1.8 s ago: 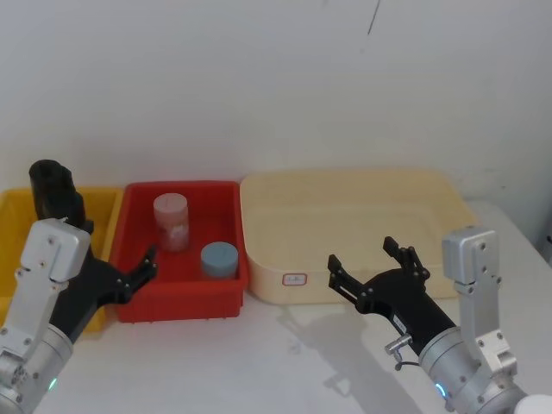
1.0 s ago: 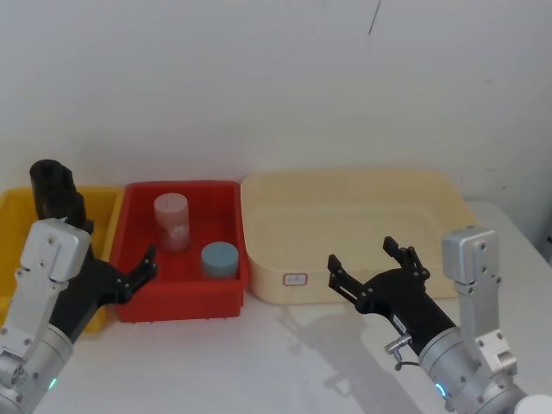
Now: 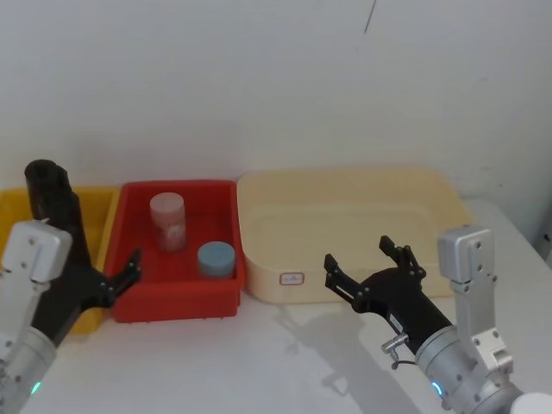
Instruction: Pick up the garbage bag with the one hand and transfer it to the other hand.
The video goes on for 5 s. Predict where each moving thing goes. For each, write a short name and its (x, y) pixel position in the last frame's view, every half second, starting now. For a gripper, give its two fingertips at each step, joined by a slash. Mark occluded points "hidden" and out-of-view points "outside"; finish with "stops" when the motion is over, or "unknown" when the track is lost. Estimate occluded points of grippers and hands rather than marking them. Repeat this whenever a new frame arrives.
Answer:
black garbage bag roll: (66, 243) (66, 243) (66, 243) (66, 243) (66, 243) (70, 226) (83, 184) (95, 142) (125, 121) (171, 132) (198, 144)
left gripper: (71, 229)/(138, 254) (42, 226)/(108, 243) (21, 222)/(84, 232) (28, 216)/(84, 224) (35, 211)/(83, 216) (43, 189)/(87, 193) (53, 143)/(97, 149) (64, 97)/(107, 104) (94, 72)/(135, 81) (144, 83)/(182, 91) (172, 95)/(209, 103)
right gripper: (329, 260)/(385, 241) (329, 260)/(385, 241) (329, 260)/(385, 241) (329, 260)/(385, 241) (329, 260)/(385, 241) (329, 258)/(384, 240) (327, 255)/(383, 236) (326, 252)/(381, 232) (310, 238)/(364, 214) (268, 216)/(319, 183) (226, 206)/(275, 167)

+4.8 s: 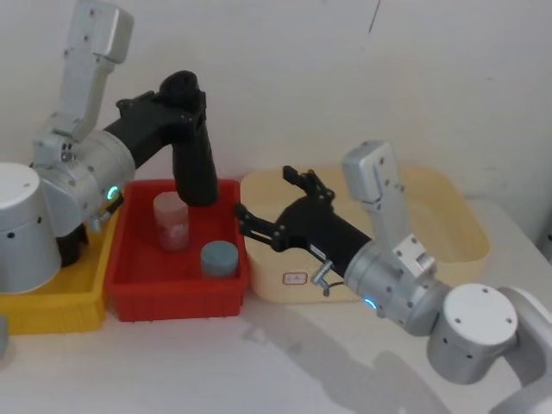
black garbage bag roll: (191, 140) (210, 150) (215, 154) (218, 153) (220, 153) (221, 153) (230, 147) (271, 137) (311, 148) (322, 221) (323, 232)
left gripper: (165, 91)/(202, 99) (184, 101)/(221, 110) (190, 105)/(228, 114) (193, 103)/(230, 113) (195, 104)/(233, 113) (196, 104)/(234, 114) (195, 102)/(246, 118) (167, 98)/(227, 111) (124, 105)/(186, 113) (93, 116)/(155, 121) (84, 119)/(146, 124)
right gripper: (239, 210)/(288, 172) (208, 201)/(255, 160) (195, 195)/(242, 161) (190, 190)/(236, 164) (193, 185)/(234, 165) (198, 183)/(233, 167) (208, 174)/(243, 163) (248, 162)/(284, 157) (288, 172)/(324, 168) (302, 185)/(341, 176) (302, 185)/(347, 173)

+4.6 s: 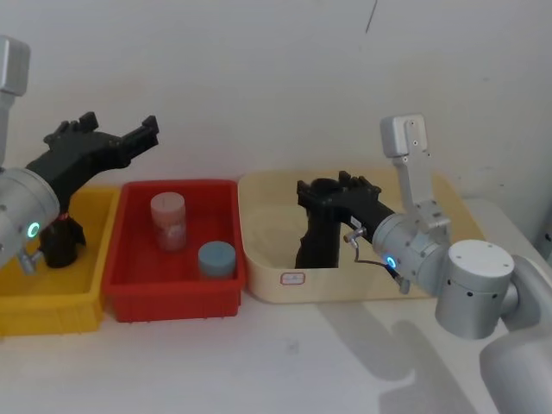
left gripper: (89, 117)/(151, 122) (83, 120)/(145, 125) (79, 122)/(141, 126) (78, 122)/(140, 126) (79, 122)/(141, 126) (82, 122)/(144, 126) (82, 122)/(144, 126) (82, 122)/(144, 126) (81, 122)/(143, 126) stops
right gripper: (302, 187)/(343, 177) (302, 184)/(348, 172) (299, 164)/(348, 149) (273, 137)/(324, 116) (222, 153)/(272, 125) (168, 199)/(216, 163) (157, 220)/(203, 185) (146, 240)/(191, 206) (160, 256)/(205, 221) (174, 257)/(216, 221) (184, 263)/(224, 227)

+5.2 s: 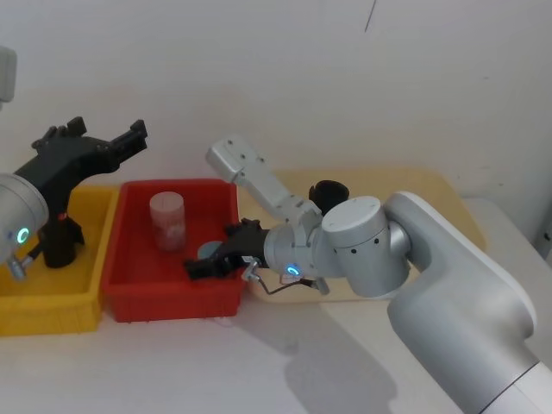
toothpick jar with blue lid: (218, 267) (217, 266) (216, 264) (216, 262) (242, 227) (274, 183) (297, 172) (293, 238) stops
right gripper: (188, 267)/(228, 229) (194, 269)/(231, 234) (198, 268)/(231, 236) (201, 265)/(230, 238) (229, 227)/(260, 204) (263, 179)/(296, 162) (289, 148)/(328, 134) (290, 151)/(341, 134) (277, 178)/(328, 158) (259, 203)/(312, 181) (252, 209)/(304, 186)

